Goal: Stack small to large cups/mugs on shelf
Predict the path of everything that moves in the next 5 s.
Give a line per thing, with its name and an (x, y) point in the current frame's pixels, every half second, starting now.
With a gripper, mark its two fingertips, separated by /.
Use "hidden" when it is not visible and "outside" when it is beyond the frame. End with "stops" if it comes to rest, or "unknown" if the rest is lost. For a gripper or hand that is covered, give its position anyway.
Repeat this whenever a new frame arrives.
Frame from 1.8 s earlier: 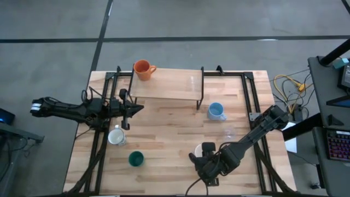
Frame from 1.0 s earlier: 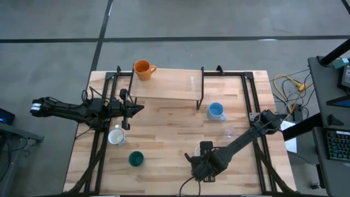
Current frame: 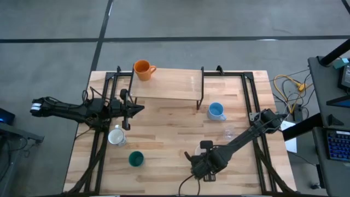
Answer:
plain white mug: (204, 153) (205, 153) (205, 146) (197, 126) (190, 111) (184, 96) (177, 85) (171, 80) (165, 76) (166, 77) (167, 78)
robot's right gripper: (203, 162)/(203, 161) (204, 162)/(204, 162) (204, 154)/(204, 154) (197, 136)/(197, 136) (190, 115)/(190, 115) (188, 98)/(188, 98) (178, 87)/(178, 87) (172, 84)/(172, 84) (168, 81)/(168, 81) stops

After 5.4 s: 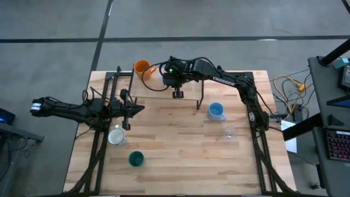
robot's right gripper: (169, 83)/(169, 83) (170, 83)/(170, 83) (170, 84)/(170, 84) (170, 84)/(170, 84) (170, 85)/(170, 83) (169, 84)/(169, 82) (168, 84)/(168, 82) (167, 85)/(168, 80) (167, 82)/(167, 76) (174, 88)/(174, 85) (182, 100)/(182, 100)

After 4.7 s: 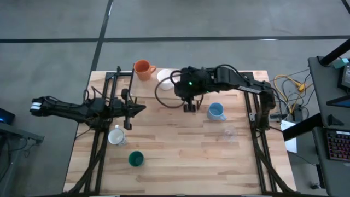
plain white mug: (167, 80) (167, 80) (167, 80) (167, 80) (167, 80) (167, 79) (166, 77) (166, 76) (165, 74) stops
robot's left gripper: (146, 106)/(146, 106) (153, 108)/(153, 108) (167, 106)/(167, 106) (171, 93)/(171, 93) (169, 88)/(169, 88) (168, 86)/(168, 86) (167, 84)/(167, 84) (166, 82)/(166, 82) (166, 80)/(166, 80) stops
robot's right gripper: (177, 95)/(177, 93) (187, 102)/(187, 102) (197, 103)/(197, 103) (203, 105)/(203, 105) (204, 105)/(204, 105) (204, 105)/(204, 105) (204, 105)/(204, 105) (204, 105)/(204, 105) (200, 107)/(200, 107) stops

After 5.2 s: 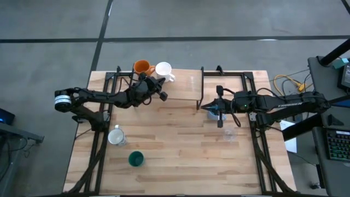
robot's left gripper: (165, 78)/(165, 78) (165, 85)/(165, 85) (158, 106)/(158, 106) (149, 134)/(149, 134) (125, 141)/(125, 141) (123, 145)/(123, 145) (120, 144)/(122, 146) (120, 138)/(125, 144) (120, 137)/(124, 143) (121, 139)/(123, 142) (122, 140)/(122, 140)

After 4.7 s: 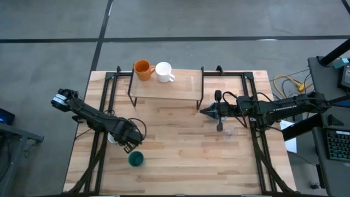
white patterned mug: (116, 135) (118, 134) hidden hidden (151, 110) (155, 98) (153, 91) (152, 88) (150, 88) stops
robot's left gripper: (122, 140)/(122, 141) (122, 140)/(122, 140) (124, 139)/(124, 139) (135, 131)/(135, 131) (148, 118)/(148, 118) (148, 99)/(148, 99) (146, 93)/(146, 93) (146, 93)/(146, 93) stops

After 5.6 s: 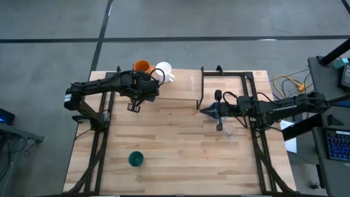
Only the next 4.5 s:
robot's left gripper: (143, 93)/(143, 93) (143, 93)/(143, 93) (143, 90)/(142, 92) (142, 89)/(142, 91) (143, 87)/(142, 90) (143, 86)/(141, 91) (140, 83)/(139, 88) (144, 87)/(144, 92) (153, 101)/(153, 102) (154, 96)/(154, 96)

